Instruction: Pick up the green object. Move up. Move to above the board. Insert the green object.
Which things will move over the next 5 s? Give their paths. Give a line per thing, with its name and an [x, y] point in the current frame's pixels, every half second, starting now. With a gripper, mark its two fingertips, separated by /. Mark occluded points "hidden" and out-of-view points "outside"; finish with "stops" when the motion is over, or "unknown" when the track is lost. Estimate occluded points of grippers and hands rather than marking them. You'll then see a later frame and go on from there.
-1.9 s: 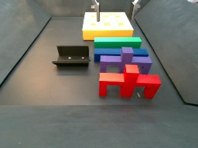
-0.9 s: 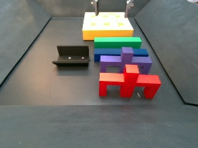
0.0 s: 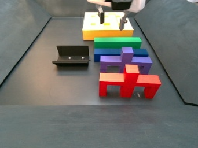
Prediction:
green rectangular bar: [118, 43] [118, 43] [118, 43] [118, 43] [118, 43] [118, 44] [117, 44] [117, 43] [118, 39] [119, 34] hidden
gripper: [102, 23]/[120, 29] [108, 27]/[120, 34] [111, 33]/[117, 41] [117, 34]/[120, 43] [117, 37]/[119, 47] [117, 39]/[120, 49] [116, 41]/[118, 45] [117, 40]/[118, 44] [117, 40]/[119, 44] [119, 31]/[120, 35] [123, 2]/[125, 5]

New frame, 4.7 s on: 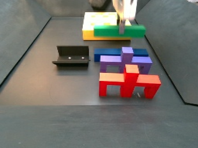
green rectangular bar: [119, 32] hidden hidden hidden hidden hidden hidden hidden hidden [117, 5] [115, 13]
gripper: [119, 26]/[120, 30] outside outside outside outside outside outside outside outside [112, 3]/[120, 2] [110, 11]/[117, 11]

